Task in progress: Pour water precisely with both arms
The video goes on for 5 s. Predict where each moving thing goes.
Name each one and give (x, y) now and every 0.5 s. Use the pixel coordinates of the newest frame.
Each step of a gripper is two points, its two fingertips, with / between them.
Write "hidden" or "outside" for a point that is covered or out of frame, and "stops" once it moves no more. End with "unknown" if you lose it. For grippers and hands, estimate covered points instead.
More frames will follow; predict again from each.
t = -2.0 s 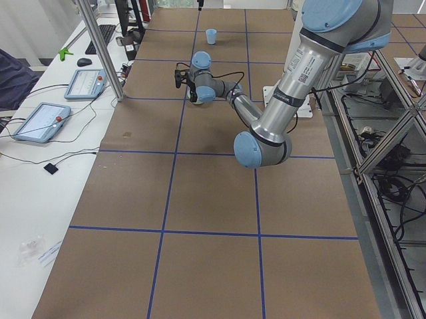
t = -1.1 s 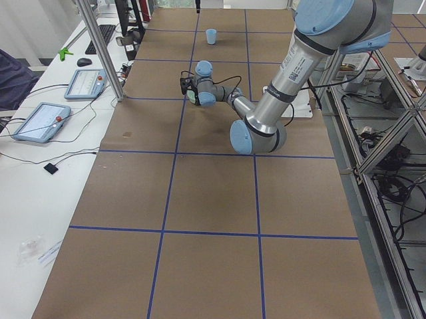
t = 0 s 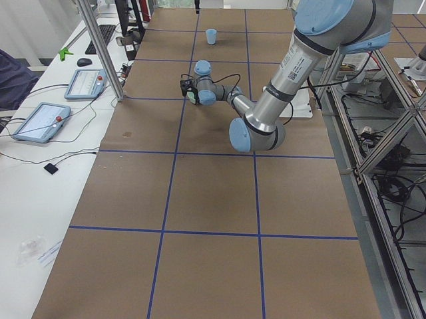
light green bowl: (196, 97) (195, 95) (194, 92) (195, 89) (195, 85) (191, 101) (189, 126) (193, 147) (194, 161) (190, 163) (190, 163)
robot's left gripper: (197, 106)/(196, 99) (197, 101)/(196, 98) (197, 99)/(197, 99) (198, 94)/(198, 94) (197, 90)/(197, 90) (193, 107)/(193, 106) (187, 136)/(187, 136) (192, 164)/(192, 164) (194, 169)/(194, 168) (191, 171)/(191, 171) (190, 171)/(190, 170)

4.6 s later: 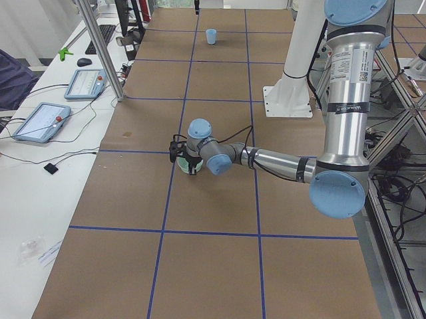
robot's left gripper: (190, 171)/(190, 171) (190, 170)/(190, 169) (189, 167)/(189, 166) (190, 168)/(190, 168) (191, 170)/(191, 169) (191, 172)/(191, 167) (191, 175)/(191, 158) (176, 193)/(181, 175) (169, 214)/(178, 194) (180, 229)/(188, 206) (183, 233)/(190, 210)
robot's right gripper: (199, 17)/(199, 11) (200, 18)/(199, 11) (200, 18)/(199, 11) (200, 19)/(199, 12) (200, 19)/(199, 12) (200, 19)/(199, 12) (198, 19)/(198, 12) (199, 19)/(198, 12) (201, 17)/(201, 11) (208, 13)/(209, 8) (213, 13)/(213, 9)

